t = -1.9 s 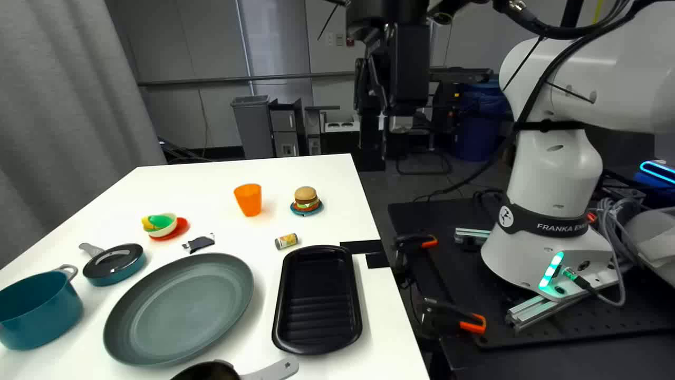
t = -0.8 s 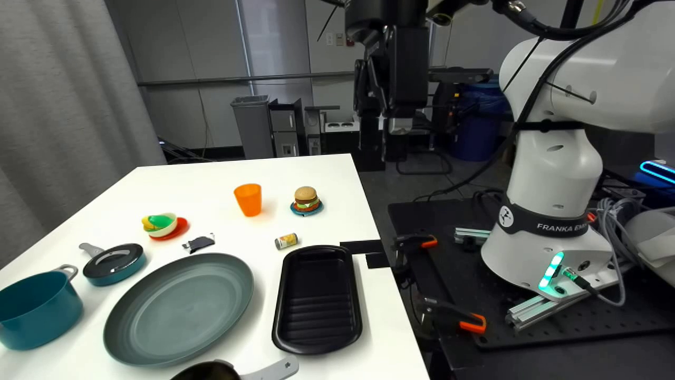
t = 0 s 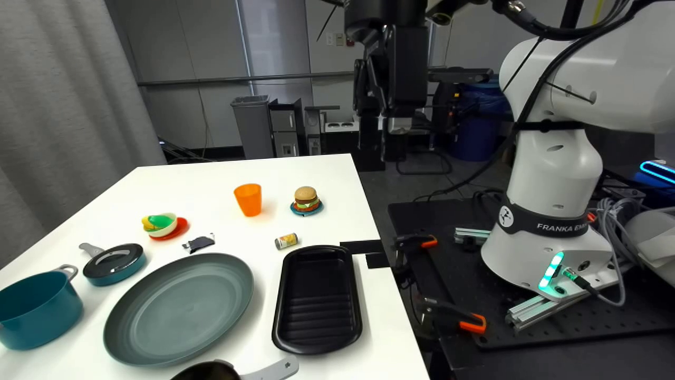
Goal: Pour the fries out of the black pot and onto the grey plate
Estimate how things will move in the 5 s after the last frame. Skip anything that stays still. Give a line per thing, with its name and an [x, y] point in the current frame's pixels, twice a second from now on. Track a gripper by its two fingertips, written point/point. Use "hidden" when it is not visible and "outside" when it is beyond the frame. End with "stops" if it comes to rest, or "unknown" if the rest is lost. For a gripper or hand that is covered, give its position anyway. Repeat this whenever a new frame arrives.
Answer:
gripper: [367, 148]/[390, 159] [366, 157]/[390, 172] [369, 185]/[399, 206] [371, 212]/[407, 235] [351, 231]/[393, 254] [336, 250]/[379, 276] [323, 267]/[358, 297] [318, 282]/[350, 315] [318, 284]/[350, 318] [317, 291]/[350, 325] [294, 315]/[327, 354]

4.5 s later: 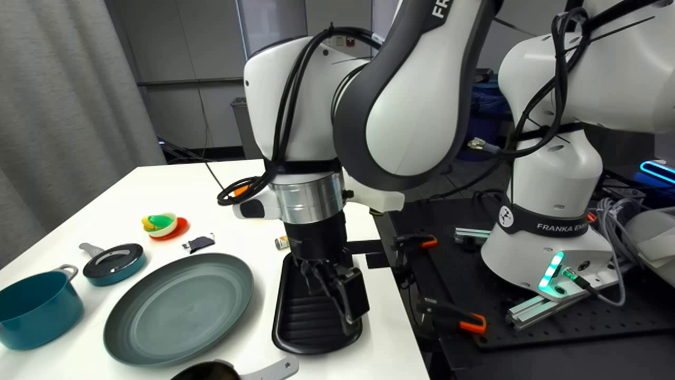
black pot with grey handle: [211, 376] [211, 376] [211, 376] [211, 376] [211, 376] [211, 376] [211, 376] [211, 376] [212, 377] [197, 375] [152, 365]
gripper: [317, 292]/[349, 327] [292, 316]/[324, 356] [272, 338]/outside [267, 357]/outside [259, 360]/outside [259, 360]/outside [259, 364]/outside [264, 373]/outside [268, 379]/outside [258, 367]/outside [229, 343]/[234, 358]

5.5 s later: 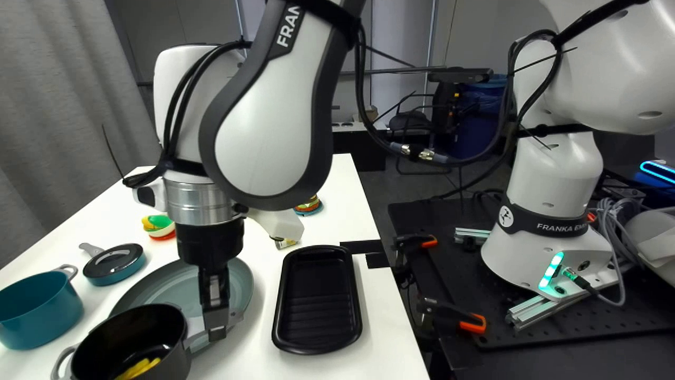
black pot with grey handle: [133, 351] [125, 353] [78, 346] [47, 322] [36, 284] [62, 235] [77, 198] [86, 190] [95, 182] [97, 178] [98, 174]
yellow toy fry: [135, 368] [130, 370] hidden hidden hidden hidden hidden hidden hidden hidden [152, 311]
yellow toy fry: [148, 367] hidden hidden hidden hidden hidden hidden hidden hidden hidden [170, 290]
gripper: [217, 322]/[218, 336] [213, 331]/[212, 344] [176, 332]/[172, 345] [143, 319]/[135, 329] [128, 294]/[119, 294] [159, 265]/[152, 258] [169, 235]/[165, 222] [179, 219]/[176, 201] [186, 222]/[185, 201] [183, 211]/[183, 188] [184, 213]/[185, 189]

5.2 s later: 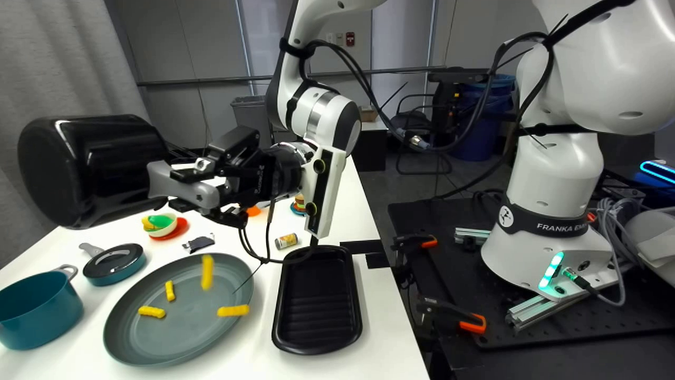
black pot with grey handle: [99, 172] [100, 177] [102, 195] [114, 271] [127, 347] [164, 358] [210, 362] [235, 364] [246, 366] [257, 368] [269, 370]
yellow toy fry: [233, 310] [312, 242] [332, 241] [336, 241] stops
yellow toy fry: hidden hidden hidden hidden hidden hidden [243, 377] [248, 377] [256, 377] [265, 377] hidden
small toy can with yellow label: [286, 241] [286, 233] [286, 225] hidden hidden hidden hidden hidden hidden hidden hidden
gripper: [182, 210]/[183, 185] [180, 212]/[181, 188] [184, 232]/[184, 209] [210, 308]/[205, 296] [233, 348]/[230, 349] [257, 344]/[259, 353] [289, 338]/[295, 349] [310, 334]/[319, 343] [313, 331]/[323, 341] [310, 336]/[320, 346] [303, 332]/[325, 355]

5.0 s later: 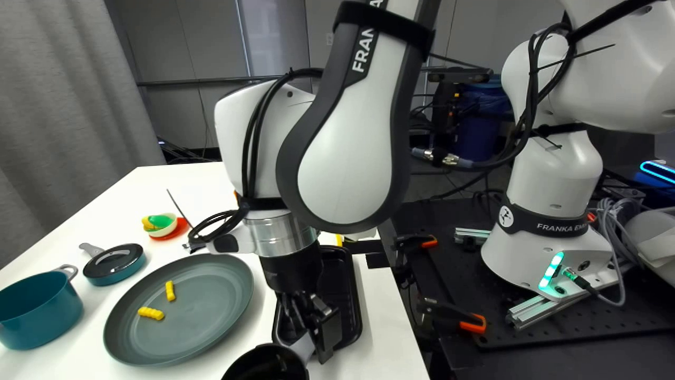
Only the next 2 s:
gripper: [303, 332]/[325, 355] [296, 325]/[329, 360] [290, 334]/[325, 374] [275, 309]/[307, 349] [278, 278]/[306, 315]

